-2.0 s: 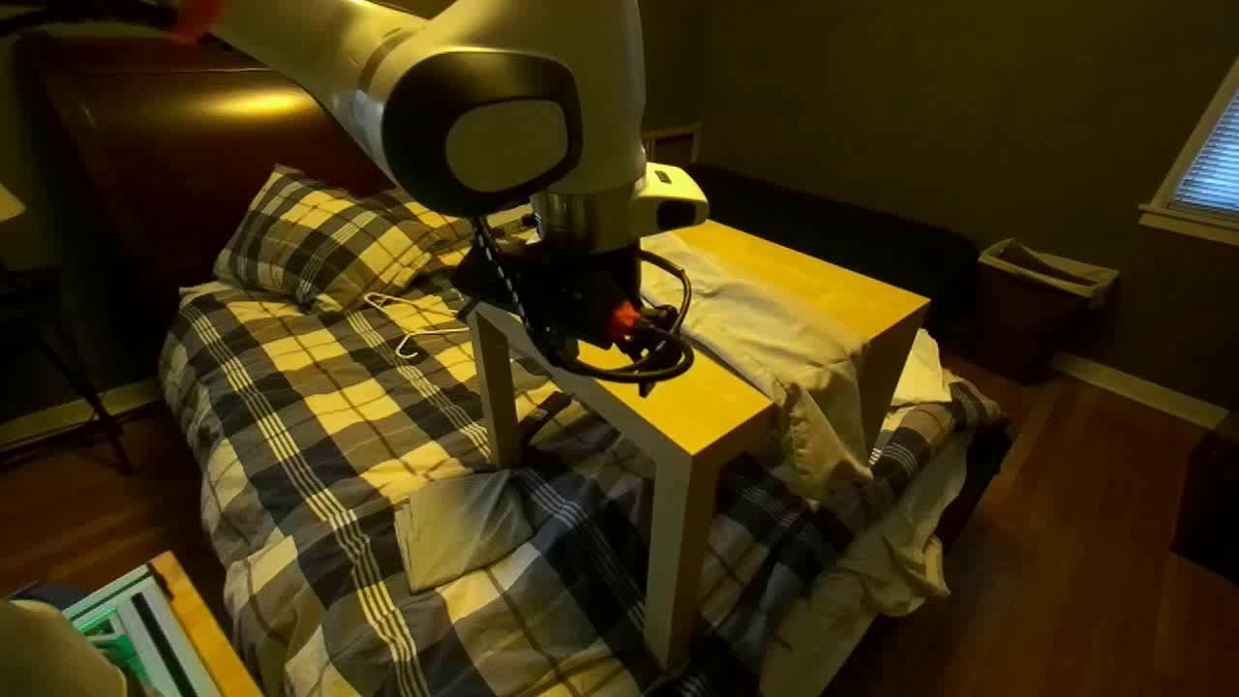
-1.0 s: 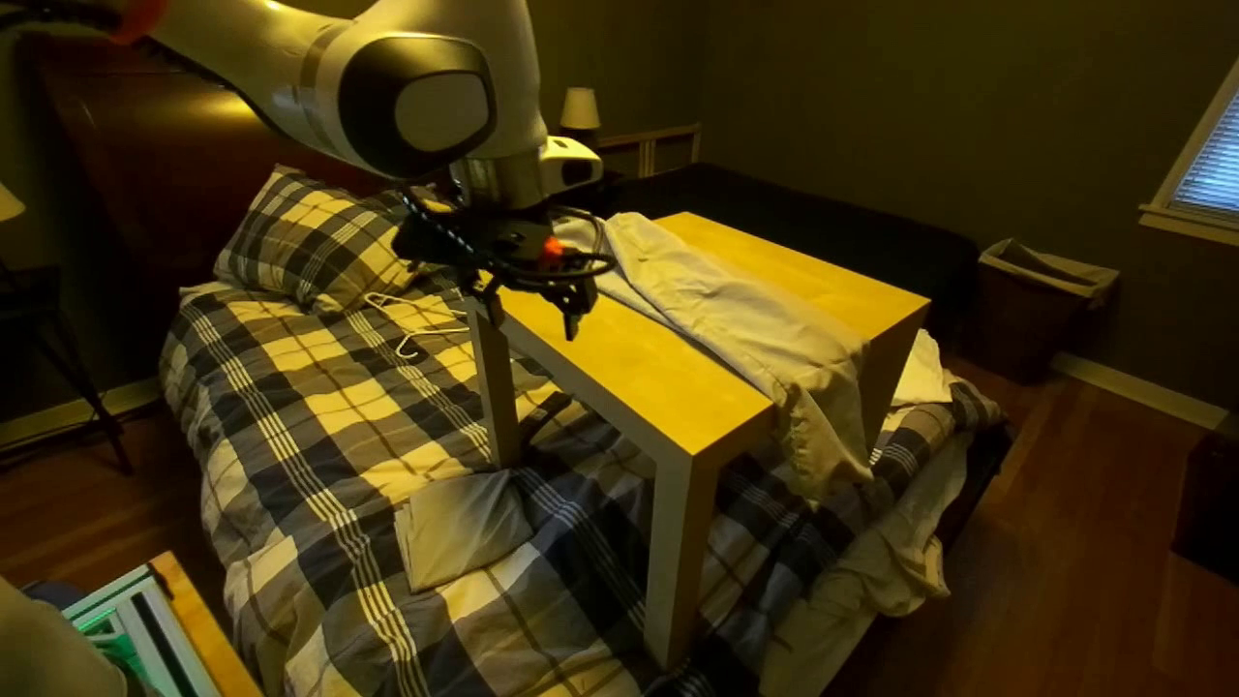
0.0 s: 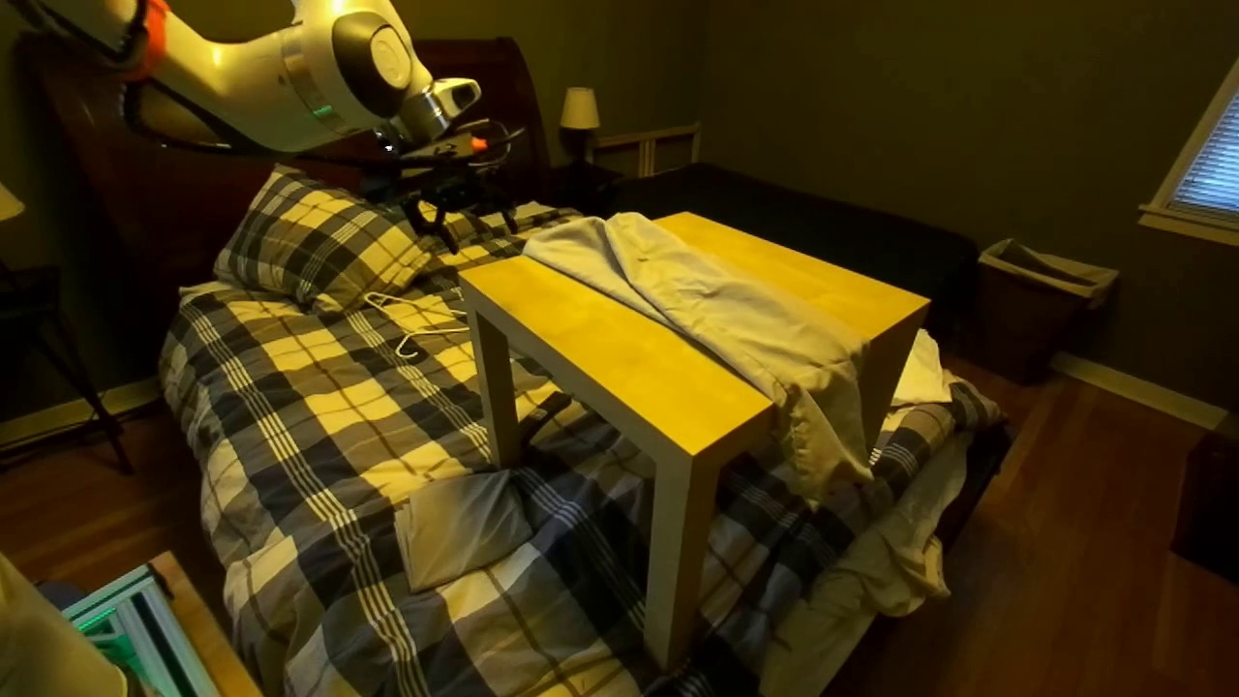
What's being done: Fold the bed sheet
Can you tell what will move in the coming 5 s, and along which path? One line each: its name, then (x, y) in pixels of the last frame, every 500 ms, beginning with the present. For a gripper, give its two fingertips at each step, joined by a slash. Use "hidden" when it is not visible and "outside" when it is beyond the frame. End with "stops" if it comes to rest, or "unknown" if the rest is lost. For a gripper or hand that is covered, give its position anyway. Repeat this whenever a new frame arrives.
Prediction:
light grey bed sheet: (720, 323) (720, 323) (720, 323) (720, 323) (720, 323) (720, 323) (720, 323) (719, 322) (717, 320) (698, 313) (658, 298)
gripper: (515, 230)/(461, 250) (523, 207)/(482, 237) (511, 215)/(473, 245) (507, 216)/(470, 248) (513, 213)/(488, 252) (530, 214)/(511, 256) (536, 226)/(523, 259) (537, 236)/(534, 244) (536, 216)/(536, 217) (511, 183)/(511, 184) (488, 176)/(487, 176)

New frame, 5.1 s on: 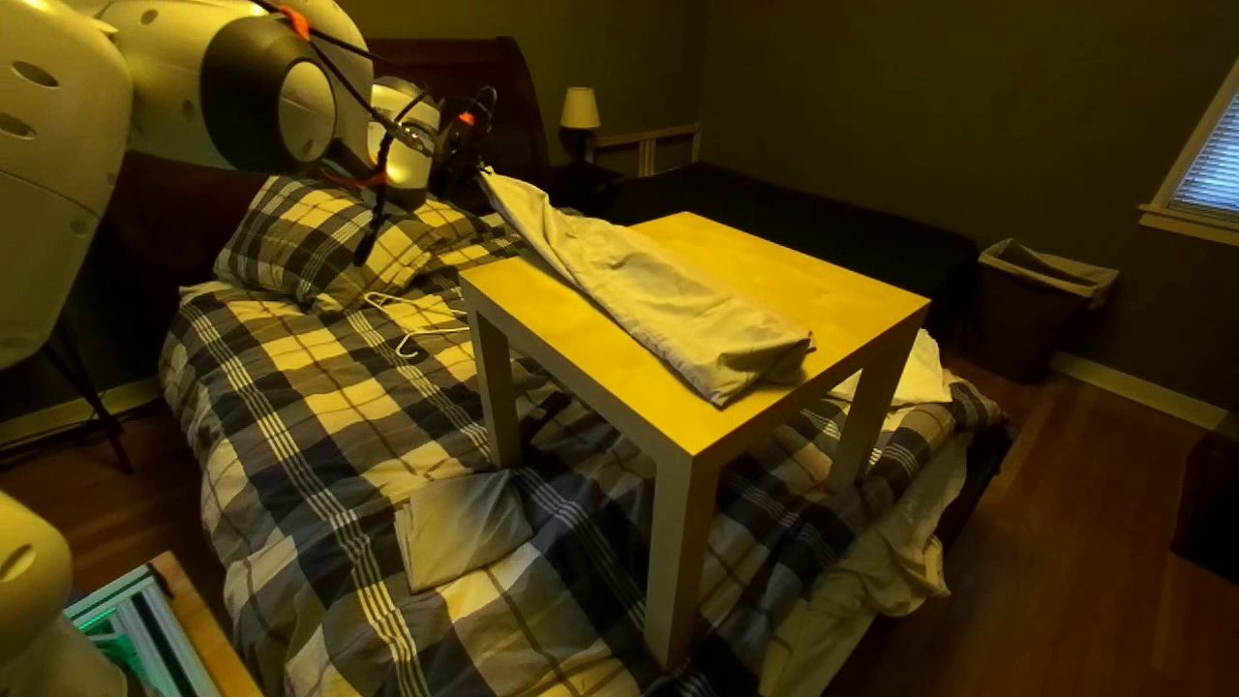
light grey bed sheet: (652, 296) (648, 288) (644, 279) (642, 272) (645, 269) (668, 247) (686, 255) (689, 291) (687, 310) stops
gripper: (488, 171)/(487, 172) (520, 111)/(519, 112) (585, 62)/(585, 63) (609, 81)/(608, 82) (623, 75)/(623, 76) (691, 41)/(691, 43) (735, 79)/(734, 80) (753, 210)/(752, 211) (743, 356)/(742, 357) (741, 374)/(727, 374) (761, 234)/(720, 247)

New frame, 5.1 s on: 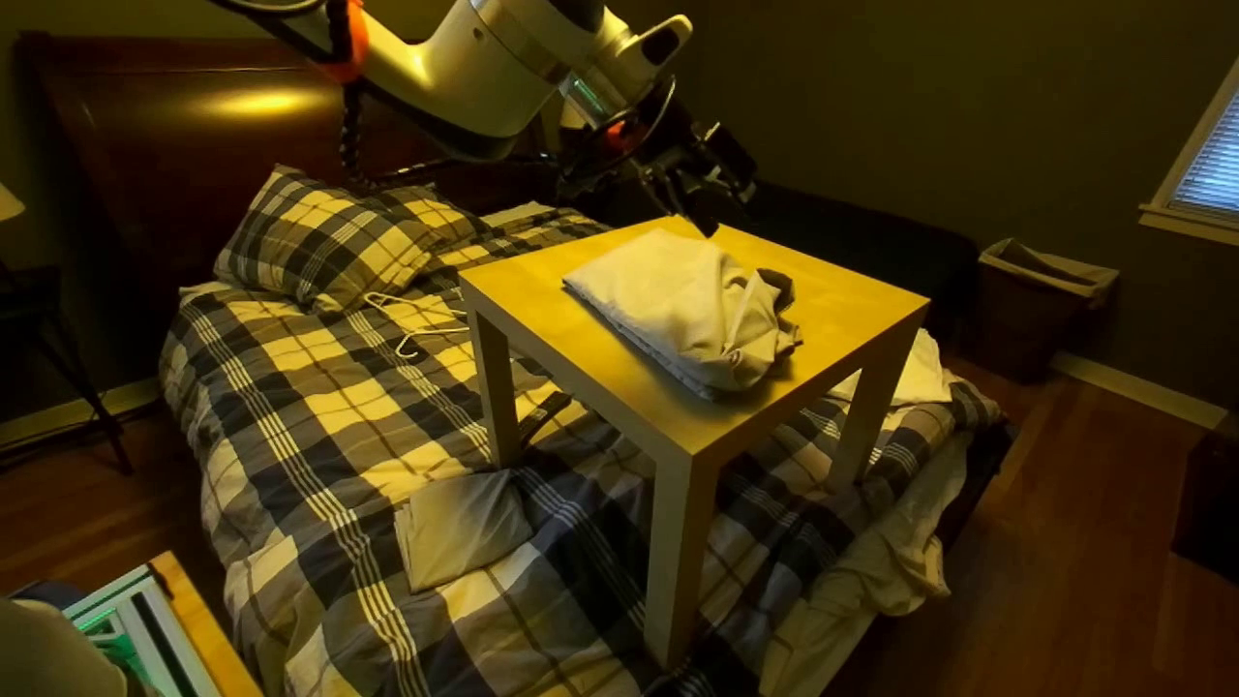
gripper: (761, 217)/(718, 233) (773, 224)/(746, 238) (774, 215)/(748, 231) (746, 261)/(736, 271) (744, 291)/(748, 286) (786, 310)/(803, 296) (802, 338)/(830, 325) (797, 360)/(829, 349) (784, 323)/(821, 317) (746, 292)/(781, 292) (743, 291)/(778, 291)

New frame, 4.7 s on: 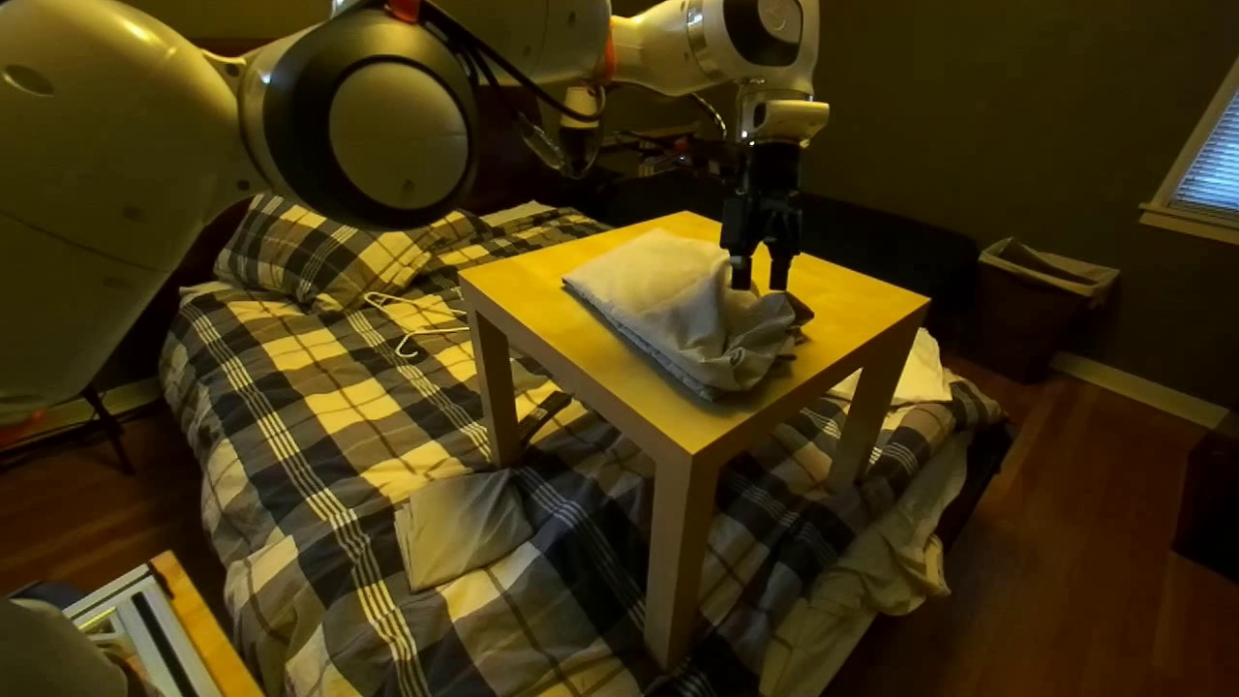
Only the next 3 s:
gripper: (746, 291)/(780, 292) (737, 291)/(771, 291) (739, 305)/(773, 299) (755, 330)/(789, 322) (769, 346)/(803, 336) (775, 365)/(809, 352) (753, 287)/(782, 270)

